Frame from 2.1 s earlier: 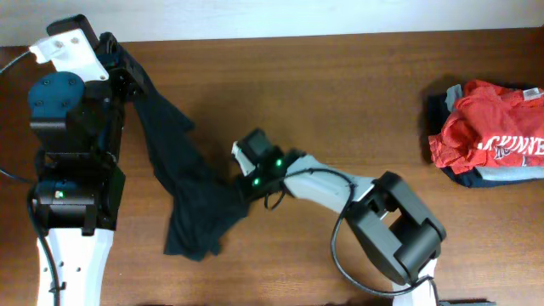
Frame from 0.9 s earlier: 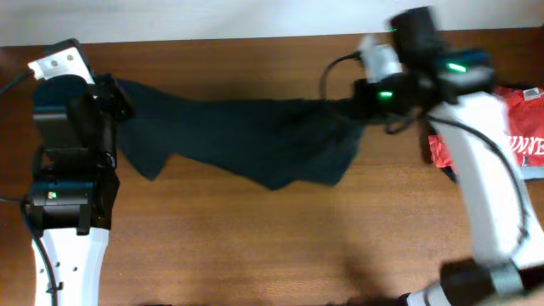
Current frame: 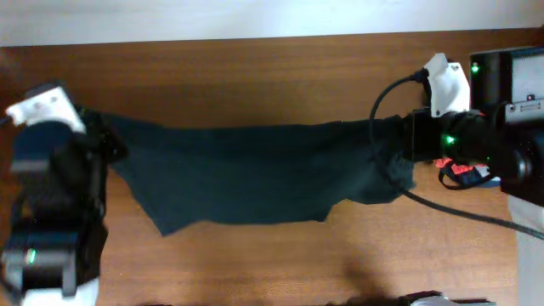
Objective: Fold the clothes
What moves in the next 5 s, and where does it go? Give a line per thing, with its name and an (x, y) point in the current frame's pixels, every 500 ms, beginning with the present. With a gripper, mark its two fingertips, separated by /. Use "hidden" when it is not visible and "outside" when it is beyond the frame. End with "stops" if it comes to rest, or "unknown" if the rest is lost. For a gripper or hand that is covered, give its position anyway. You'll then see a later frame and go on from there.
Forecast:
dark green t-shirt: (253, 170) (264, 152) (265, 147) (265, 143) (265, 139) (265, 139) (265, 139) (265, 139) (265, 139) (265, 135) (264, 130)
robot's left gripper: (84, 114)/(84, 114) (114, 99)/(114, 99) (145, 80)/(145, 80) (163, 77)/(163, 77) (166, 83)/(166, 83) (167, 88)/(167, 88) (167, 90)/(167, 90) (167, 90)/(167, 90) (167, 90)/(167, 90) (167, 89)/(167, 89) (152, 61)/(152, 61)
robot's right gripper: (398, 126)/(398, 126) (374, 102)/(375, 102) (344, 85)/(344, 85) (334, 66)/(334, 66) (325, 63)/(348, 64) (314, 83)/(331, 85) (311, 95)/(326, 99) (308, 97)/(319, 101) (314, 99)/(314, 99) (324, 80)/(325, 80) (354, 60)/(355, 60)

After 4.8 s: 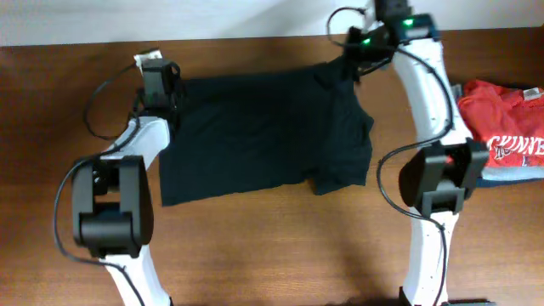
dark green t-shirt: (265, 131) (264, 128) (267, 138) (268, 139) (270, 143) (270, 144) (270, 144) (270, 144) (270, 144) (270, 144) (283, 137)
robot's left gripper: (162, 77)/(162, 77) (147, 67)/(147, 67) (153, 90)/(153, 90) (143, 95)/(143, 95) (149, 121)/(149, 121) (151, 132)/(151, 132) (136, 137)/(162, 129) (144, 129)/(168, 122) (162, 125)/(167, 124) (174, 123)/(175, 122) (176, 125)/(176, 125)
robot's right gripper: (349, 55)/(349, 55) (354, 70)/(354, 70) (362, 89)/(362, 89) (352, 90)/(353, 90) (351, 104)/(352, 104) (349, 116)/(350, 116) (345, 114)/(357, 116) (341, 80)/(353, 81) (335, 79)/(345, 81) (340, 78)/(341, 78) (360, 76)/(360, 76)

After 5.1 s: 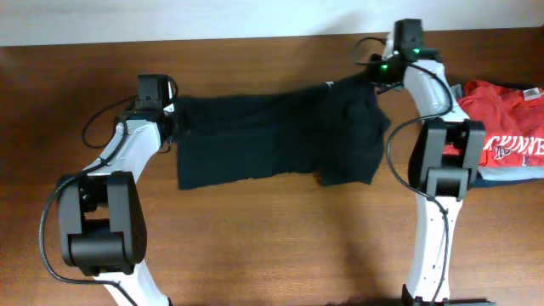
robot's left gripper: (176, 124)/(176, 124) (173, 117)/(173, 117) (162, 95)/(173, 92) (145, 112)/(160, 108) (163, 158)/(181, 152) (179, 177)/(197, 170) (182, 182)/(200, 177) (190, 178)/(190, 178) (190, 144)/(190, 144) (189, 137)/(189, 137) (189, 138)/(189, 138)
robot's right gripper: (368, 76)/(368, 76) (364, 78)/(387, 87) (402, 58)/(431, 69) (411, 74)/(453, 82) (386, 144)/(421, 157) (373, 168)/(404, 181) (373, 167)/(404, 180) (373, 172)/(403, 185) (354, 180)/(381, 188) (355, 184)/(377, 190) (364, 179)/(367, 180)

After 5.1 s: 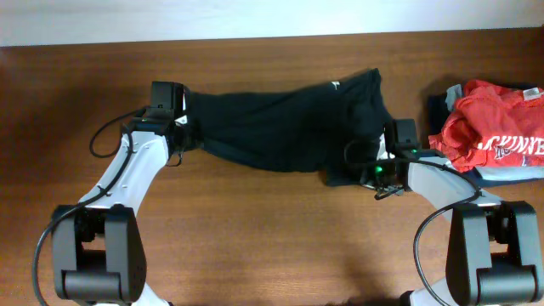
dark green t-shirt: (292, 129) (290, 132) (288, 130) (287, 130) (287, 130) (287, 130) (288, 132) (290, 137) (288, 138) stops
robot's left gripper: (189, 138)/(189, 138) (189, 140)/(189, 140) (189, 141)/(189, 141) (189, 141)/(189, 141) (189, 141)/(189, 141) (189, 142)/(189, 142) (188, 145)/(188, 145) (176, 140)/(176, 140) (174, 137)/(174, 137) (179, 159)/(179, 159) (183, 168)/(183, 168)
robot's right gripper: (365, 181)/(366, 181) (373, 157)/(374, 157) (373, 149)/(373, 149) (358, 141)/(363, 143) (348, 153)/(375, 168) (353, 163)/(365, 171) (362, 176)/(363, 177) (373, 183)/(374, 183) (374, 165)/(374, 165) (372, 164)/(372, 164) (370, 151)/(371, 151)

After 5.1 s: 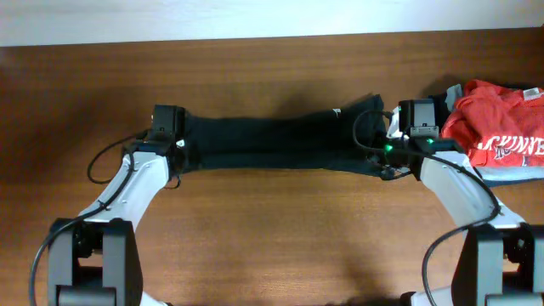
dark green t-shirt: (286, 141) (286, 141) (286, 141) (286, 141) (286, 141) (286, 141) (286, 141) (286, 142) (274, 143) (261, 144) (273, 144)
robot's left gripper: (184, 161)/(184, 161) (183, 156)/(183, 156) (174, 157)/(194, 151) (163, 144)/(190, 136) (154, 150)/(188, 142) (168, 152)/(201, 151) (180, 145)/(196, 145) (198, 152)/(199, 152) (170, 154)/(171, 154) (166, 138)/(167, 138) (207, 138)/(208, 138)
robot's right gripper: (369, 151)/(369, 151) (367, 141)/(367, 141) (354, 143)/(372, 150) (358, 124)/(380, 131) (356, 135)/(380, 143) (356, 139)/(380, 147) (356, 141)/(380, 149) stops

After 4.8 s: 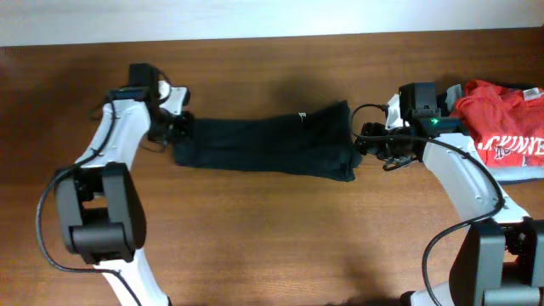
dark green t-shirt: (270, 144) (276, 144) (279, 144) (279, 144) (279, 144) (279, 144) (279, 144) (283, 144) (291, 142) (288, 142) (285, 142)
robot's left gripper: (193, 136)/(194, 136) (224, 138)/(225, 138) (217, 131)/(245, 140) (200, 129)/(229, 132) (204, 131)/(221, 129) (203, 138)/(219, 134) (209, 133)/(214, 131) (223, 110)/(223, 110) (256, 114)/(269, 114) (215, 115)/(252, 112) (195, 120)/(232, 119)

